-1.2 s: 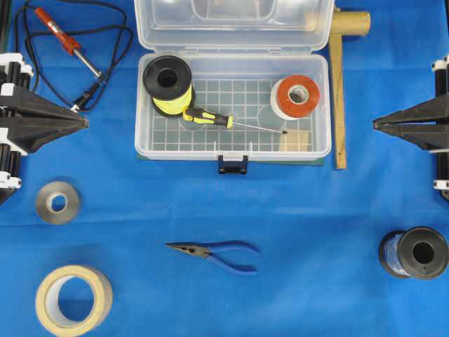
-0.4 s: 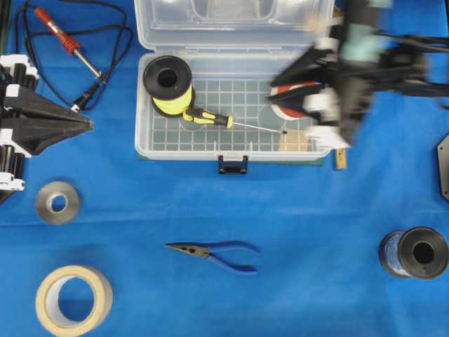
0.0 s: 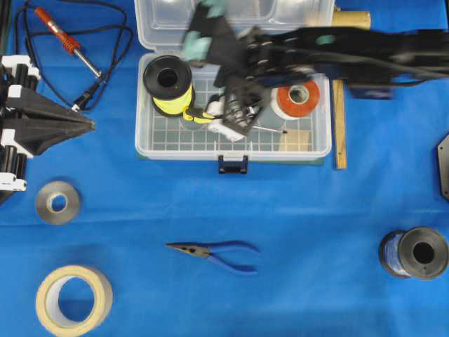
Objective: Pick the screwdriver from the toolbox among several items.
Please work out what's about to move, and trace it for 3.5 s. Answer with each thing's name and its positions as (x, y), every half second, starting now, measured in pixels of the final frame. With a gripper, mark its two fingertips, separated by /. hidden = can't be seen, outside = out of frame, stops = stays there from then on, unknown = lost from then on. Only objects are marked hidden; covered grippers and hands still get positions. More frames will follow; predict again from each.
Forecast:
yellow and black screwdriver: (231, 122) (231, 118) (236, 101) (242, 148) (229, 219) (224, 235) stops
robot's right gripper: (209, 114)/(225, 81) (205, 126)/(219, 101) (206, 113)/(214, 97) (218, 133)/(226, 115) (201, 226)/(208, 208) (199, 239)/(205, 222) (203, 239)/(216, 200) (253, 211)/(266, 160)

